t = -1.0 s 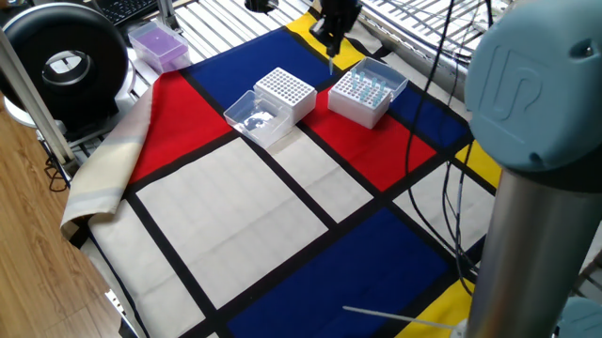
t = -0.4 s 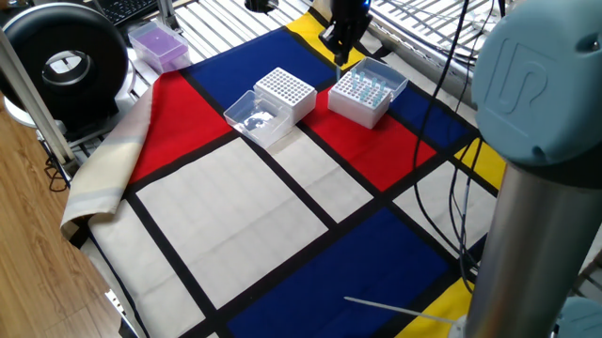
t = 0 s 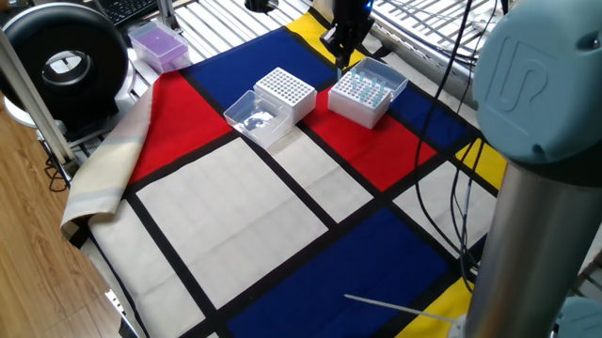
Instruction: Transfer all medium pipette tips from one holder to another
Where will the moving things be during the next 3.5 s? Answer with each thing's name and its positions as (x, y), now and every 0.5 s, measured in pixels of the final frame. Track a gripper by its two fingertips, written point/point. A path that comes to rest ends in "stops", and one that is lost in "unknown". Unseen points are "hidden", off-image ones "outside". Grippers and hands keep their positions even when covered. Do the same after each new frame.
gripper: (340, 67)/(341, 66) (342, 70)/(343, 70) (339, 73)/(345, 69) (338, 75)/(347, 67) (332, 70)/(336, 66) (298, 55)/(299, 54) (272, 49)/(273, 48) (261, 51)/(262, 51)

